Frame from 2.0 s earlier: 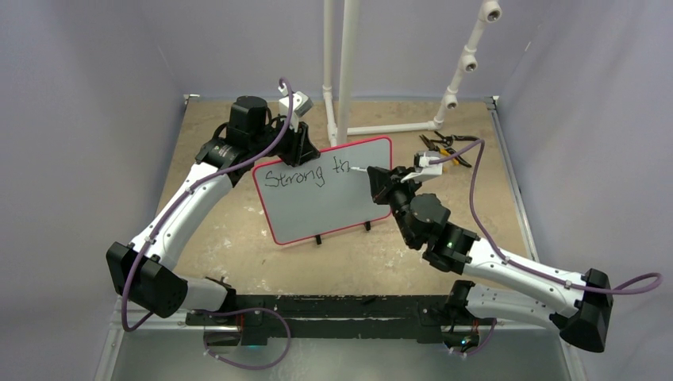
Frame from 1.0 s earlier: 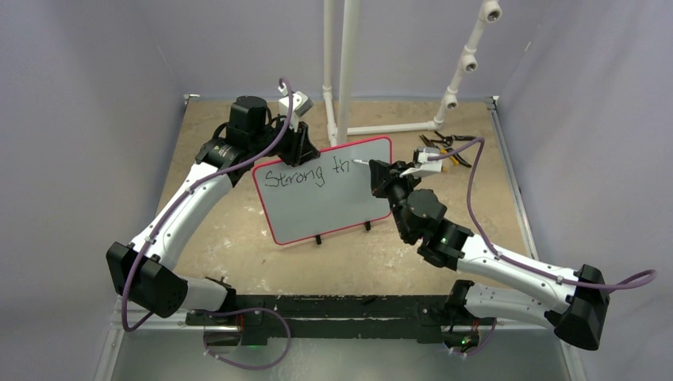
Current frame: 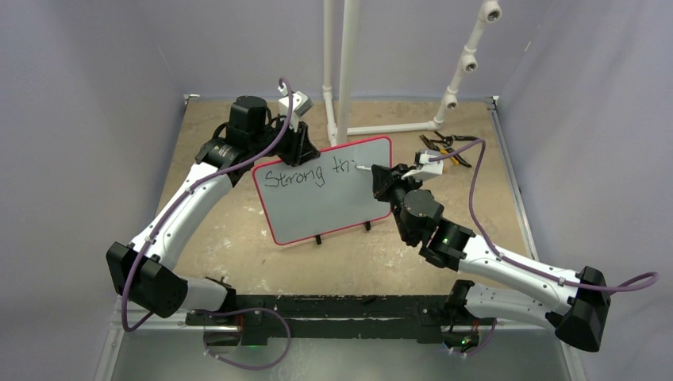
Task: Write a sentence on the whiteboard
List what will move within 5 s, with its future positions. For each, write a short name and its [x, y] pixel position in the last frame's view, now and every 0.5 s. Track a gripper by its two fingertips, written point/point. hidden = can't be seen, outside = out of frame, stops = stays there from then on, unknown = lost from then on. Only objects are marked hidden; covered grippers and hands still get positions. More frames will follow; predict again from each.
robot's right gripper: [376, 164]/[378, 165] [377, 162]/[378, 163] [381, 160]/[383, 160] [388, 158]/[390, 159] [385, 161]/[386, 161] [382, 162]/[384, 162] [381, 165]/[382, 165] [382, 165]/[384, 165] [384, 161]/[385, 162] stops

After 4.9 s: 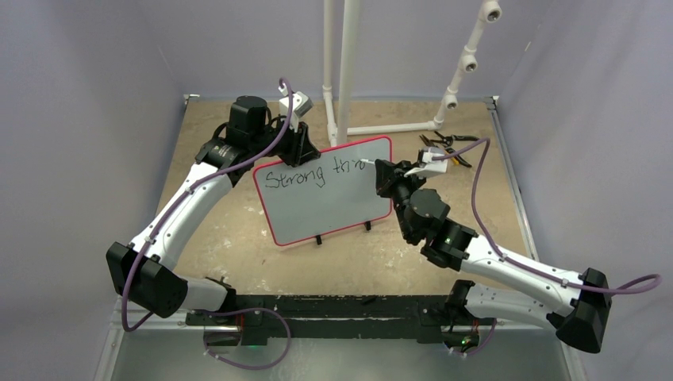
white marker pen: [374, 163] [384, 159] [385, 159] [382, 161] [380, 164] [381, 167] [384, 167] [385, 160] stops
robot's right gripper: [380, 159]/[382, 159] [390, 156]/[392, 156] [392, 155]/[393, 155] [387, 157]/[389, 157] [386, 159]/[388, 159] [386, 163]/[387, 163] [388, 163]/[390, 163] [390, 157]/[392, 157] [390, 156]/[392, 156] [391, 162]/[393, 162] [396, 159]/[398, 160]

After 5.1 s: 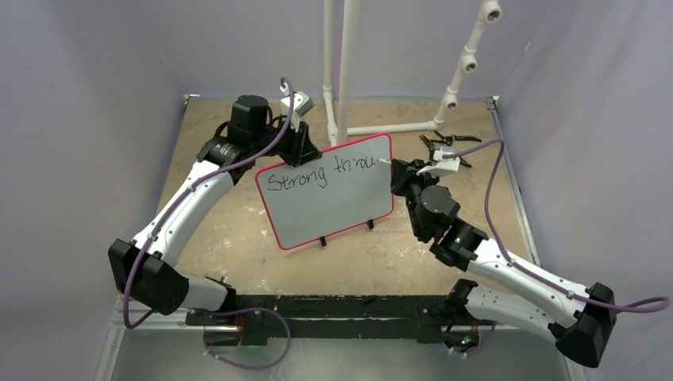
robot's right gripper: [396, 158]/[398, 159] [396, 156]/[397, 156] [391, 157]/[393, 157] [393, 158]/[395, 159] [394, 158]/[396, 158] [393, 163]/[395, 163] [389, 162]/[390, 162] [400, 154]/[401, 155] [403, 145]/[405, 146] [399, 149]/[401, 149] [399, 158]/[401, 158]

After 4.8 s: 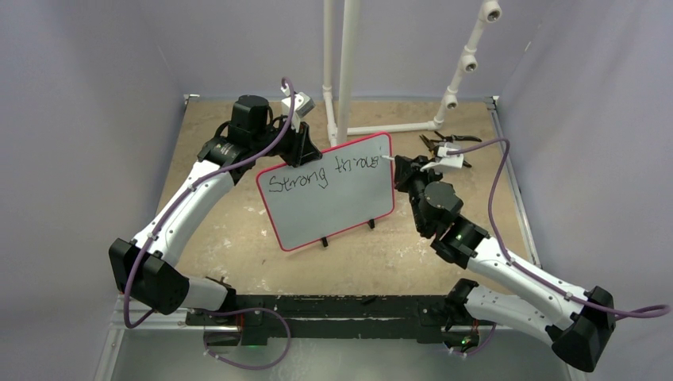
white marker pen: [394, 159] [393, 162] [392, 164] [394, 162] [396, 157] [397, 159] [397, 162] [393, 166] [372, 178] [322, 219] [308, 228]
robot's left gripper: [319, 152]/[322, 155] [319, 152]/[322, 155] [319, 152]/[322, 155] [319, 152]/[322, 155] [319, 153]/[322, 155] [320, 152]/[322, 155] [320, 152]/[322, 154] [318, 151]/[322, 154] [291, 146]/[315, 153] [246, 151]/[276, 147] [250, 174]/[276, 168]
robot's right gripper: [400, 155]/[401, 155] [398, 158]/[400, 158] [397, 160]/[398, 160] [399, 158]/[401, 158] [402, 153]/[404, 153] [403, 154]/[405, 154] [401, 159]/[403, 159] [399, 161]/[401, 161] [387, 168]/[388, 168] [329, 213]/[330, 212] [311, 224]/[312, 223]

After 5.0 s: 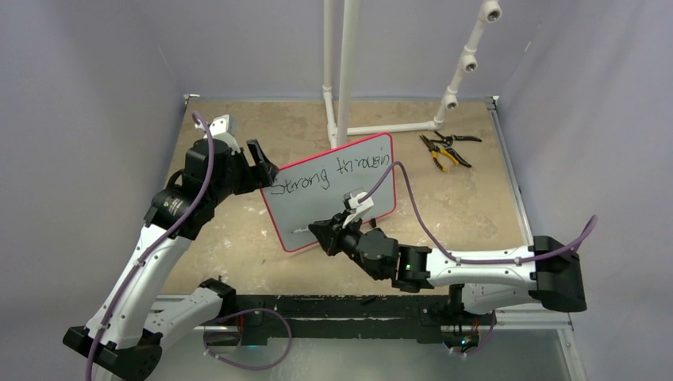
white marker pen: [307, 228] [299, 220] [294, 218] [294, 215] [298, 213] [297, 211] [295, 212] [296, 217] [297, 219] [301, 207] [301, 208]
robot's right gripper: [311, 224]/[312, 223] [303, 216]/[304, 215] [295, 214]/[297, 213] [298, 210]/[299, 209] [302, 209]/[304, 208] [300, 204]/[302, 203] [298, 207]/[300, 207] [299, 212]/[301, 211] [298, 215]/[300, 214] [306, 202]/[307, 202] [304, 204]/[306, 203]

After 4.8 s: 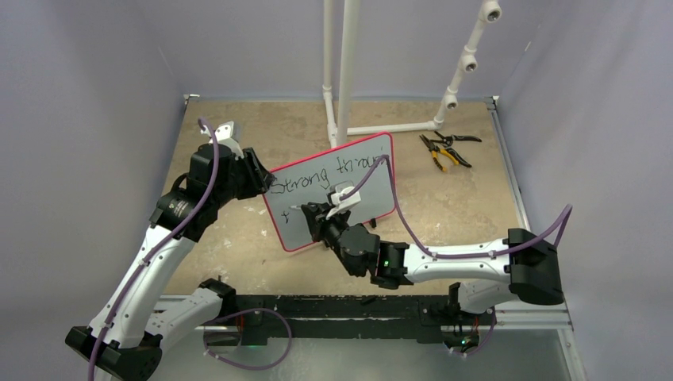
robot's right gripper: [304, 203]/[306, 203] [304, 203]/[305, 202] [305, 207]/[306, 207] [305, 210]/[307, 209] [307, 208]/[308, 208] [309, 202]/[311, 201] [312, 206]/[313, 205] [315, 205]/[316, 204] stops

